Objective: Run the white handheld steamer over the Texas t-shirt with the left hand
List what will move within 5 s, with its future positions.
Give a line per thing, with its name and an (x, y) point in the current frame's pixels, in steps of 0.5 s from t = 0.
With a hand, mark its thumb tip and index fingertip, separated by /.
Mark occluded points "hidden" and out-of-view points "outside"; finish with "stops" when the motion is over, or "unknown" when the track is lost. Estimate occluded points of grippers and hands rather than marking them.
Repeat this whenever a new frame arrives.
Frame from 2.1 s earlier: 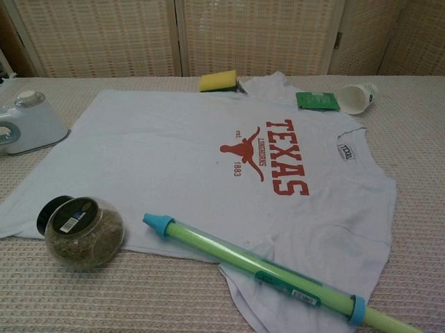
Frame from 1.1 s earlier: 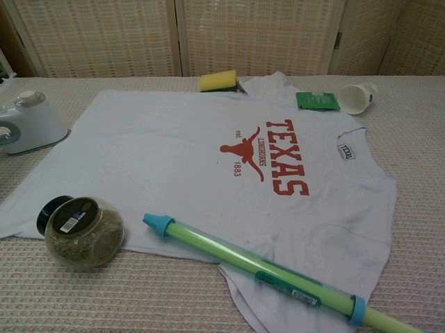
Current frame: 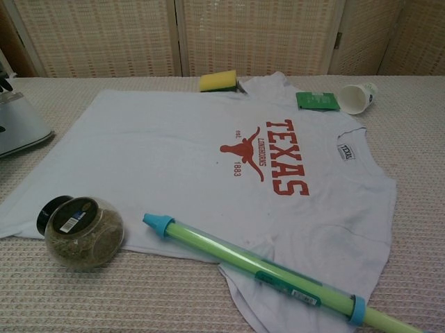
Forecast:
white handheld steamer: (8, 128) (10, 133) (10, 133) (17, 131) (26, 124) (27, 98) (66, 94) (111, 124) (123, 149) (67, 130) (69, 116)
left robot hand: (4, 130)/(12, 90) outside outside outside (11, 132)/(17, 105) (10, 104)/(13, 76) (49, 100)/(55, 68) (94, 127)/(106, 97) (106, 150)/(118, 125) (52, 134)/(61, 109) (53, 123)/(58, 95)

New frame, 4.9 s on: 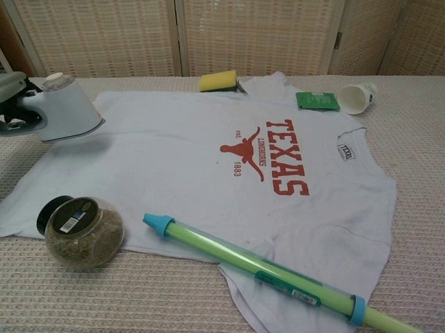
white handheld steamer: (54, 112) (127, 130) (127, 137) (73, 128) (90, 119) (139, 153) (102, 147) (53, 122) (20, 122) (14, 133) (14, 138)
left robot hand: (39, 120)/(43, 92) (111, 137)/(120, 108) (111, 137)/(122, 112) (60, 132)/(66, 107) (76, 127)/(82, 98) (120, 153)/(137, 125) (84, 148)/(98, 121) (37, 125)/(46, 97) (7, 125)/(10, 96) (0, 128)/(3, 94) outside

